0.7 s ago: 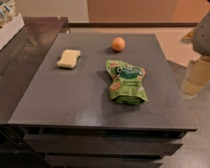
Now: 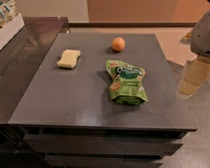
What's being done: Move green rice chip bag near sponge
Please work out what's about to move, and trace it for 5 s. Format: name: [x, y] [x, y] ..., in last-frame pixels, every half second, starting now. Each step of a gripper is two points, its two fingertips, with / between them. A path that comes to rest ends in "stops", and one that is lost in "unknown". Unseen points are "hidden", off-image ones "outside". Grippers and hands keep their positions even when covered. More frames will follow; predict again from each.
green rice chip bag: [127, 82] [127, 82] [127, 82] [127, 82] [127, 82] [126, 82] [126, 81] [122, 73] [112, 63] [100, 55] [87, 52]
robot gripper: [182, 97]/[181, 84] [160, 99]/[162, 85] [138, 102]/[142, 87] [130, 104]/[134, 88] [126, 104]/[130, 89] [125, 102]/[128, 89] [123, 100]/[127, 90] [121, 86]/[124, 78] [112, 73]/[115, 67] [100, 64]/[103, 58] [87, 61]/[90, 55]

